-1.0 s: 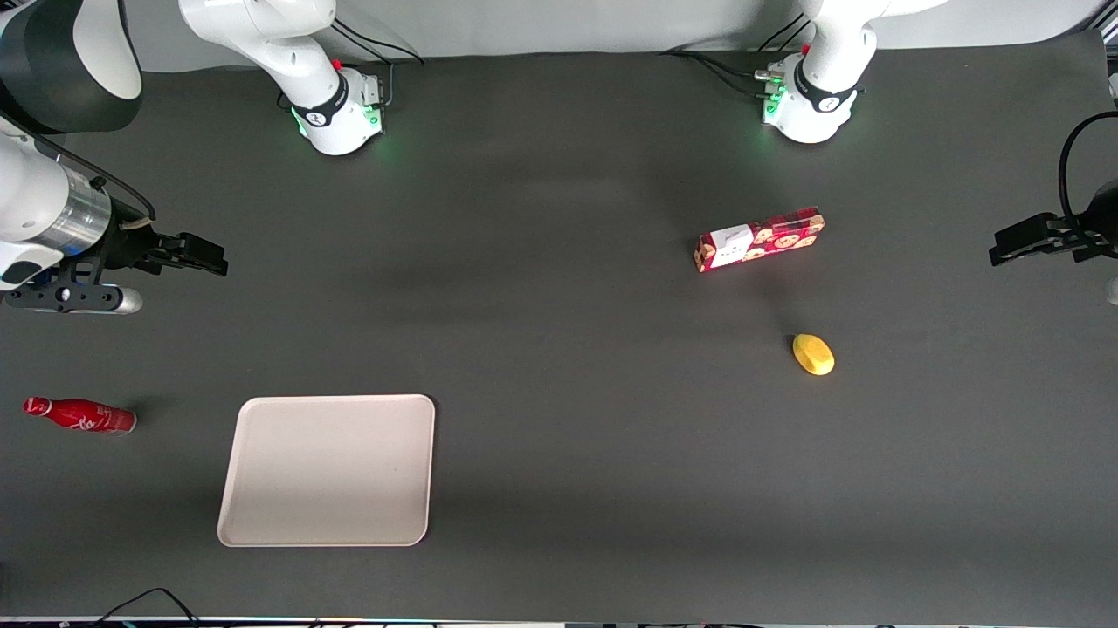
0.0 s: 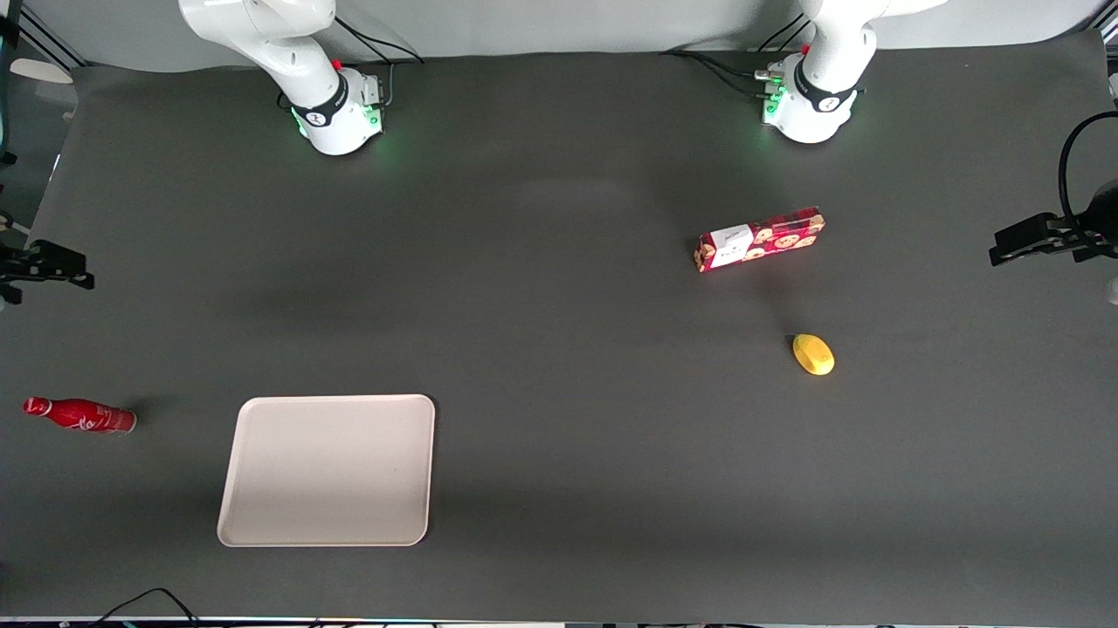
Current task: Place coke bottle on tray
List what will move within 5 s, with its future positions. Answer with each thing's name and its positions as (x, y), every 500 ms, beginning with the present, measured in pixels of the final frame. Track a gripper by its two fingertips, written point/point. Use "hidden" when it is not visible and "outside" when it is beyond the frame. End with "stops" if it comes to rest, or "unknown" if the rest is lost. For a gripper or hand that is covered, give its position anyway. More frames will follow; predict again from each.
red coke bottle: (84, 415) (84, 415) (84, 415) (84, 415) (84, 415) (84, 415) (85, 415) (87, 413) (82, 393) (70, 334) (96, 336)
gripper: (26, 299)/(91, 285) outside/(62, 340) (2, 405)/(63, 368) (32, 426)/(82, 385) (23, 419)/(71, 378) (32, 416)/(70, 382) (39, 413)/(65, 390) (45, 410)/(61, 395) (22, 394)/(41, 381) outside/(2, 316) (11, 284)/(36, 273)

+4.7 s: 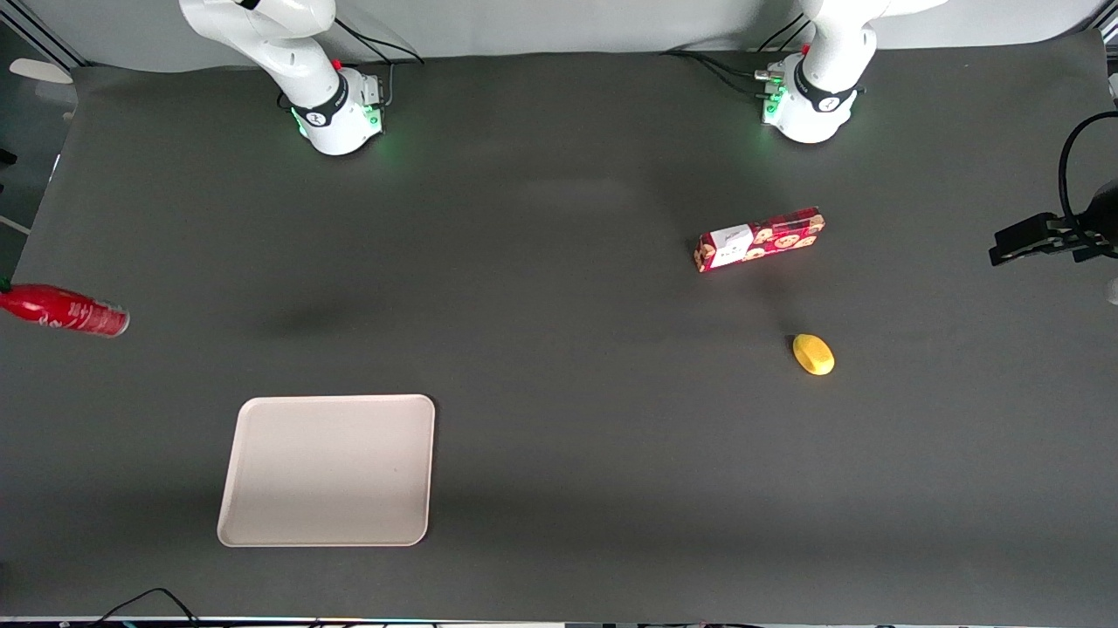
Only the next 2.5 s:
red coke bottle: (65, 309) (121, 358) (174, 401) (220, 433) (240, 447) (241, 447)
gripper: outside/(12, 285) (46, 308)/(71, 298) (132, 411)/(154, 406) (182, 441)/(202, 438) (194, 446)/(221, 443) (123, 403)/(187, 400)

